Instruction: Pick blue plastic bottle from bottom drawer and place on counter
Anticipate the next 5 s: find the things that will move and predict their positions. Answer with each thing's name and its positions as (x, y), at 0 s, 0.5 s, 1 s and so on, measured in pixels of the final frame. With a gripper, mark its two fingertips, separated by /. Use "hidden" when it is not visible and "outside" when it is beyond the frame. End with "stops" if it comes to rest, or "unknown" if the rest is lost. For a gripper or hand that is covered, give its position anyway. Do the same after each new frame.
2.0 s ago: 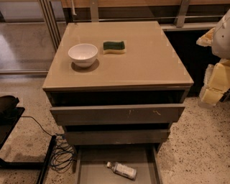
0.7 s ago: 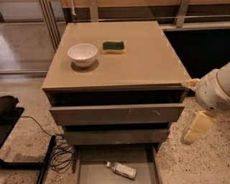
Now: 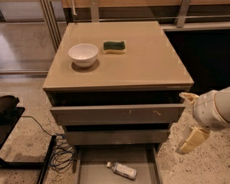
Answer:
robot gripper: (179, 95)/(179, 152) (176, 97)/(176, 154) (171, 105)/(169, 157) (164, 115)/(160, 162) (157, 125)/(151, 167) (155, 126)/(148, 168) (145, 130)/(139, 170) (136, 137)/(128, 176) (130, 142)/(123, 179) (130, 142)/(123, 179) (134, 144)/(130, 180)

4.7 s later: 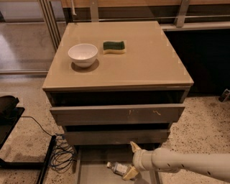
robot gripper: (131, 142)/(124, 179) (135, 145)/(132, 180) (136, 146)/(133, 180) (135, 146)/(131, 179) (135, 149)/(129, 179) (134, 154)/(127, 182) (132, 157)/(126, 183) (130, 159)/(125, 183) (129, 161)/(123, 183) (128, 163)/(123, 180) (126, 165)/(123, 177)

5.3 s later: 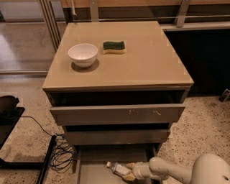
clear plastic bottle with blue-white label: (122, 171) (125, 172) (132, 171) (140, 167) (145, 158) (149, 154) (149, 147) (147, 135) (144, 124) (151, 116) (157, 107)
robot gripper: (126, 165)/(123, 177) (129, 166)/(126, 179) (136, 165)/(134, 179) (144, 161)/(143, 176) (150, 151)/(149, 168) (154, 147)/(153, 164) (153, 139)/(153, 157) (151, 126)/(153, 145) (148, 113)/(152, 133) (154, 104)/(158, 125) (160, 96)/(164, 117)

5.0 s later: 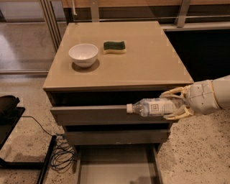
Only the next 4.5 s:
clear plastic bottle with blue-white label: (157, 107) (151, 94) (148, 85) (146, 78) (145, 68) (144, 58) (148, 54) (147, 56) (147, 59) (146, 59)
robot gripper: (160, 96)/(164, 117) (154, 81)/(159, 103) (150, 73)/(156, 94) (149, 67)/(154, 87) (150, 57)/(151, 77) (151, 47)/(149, 67) (155, 45)/(151, 63) (154, 47)/(150, 64) (153, 50)/(149, 64) (152, 50)/(148, 64)

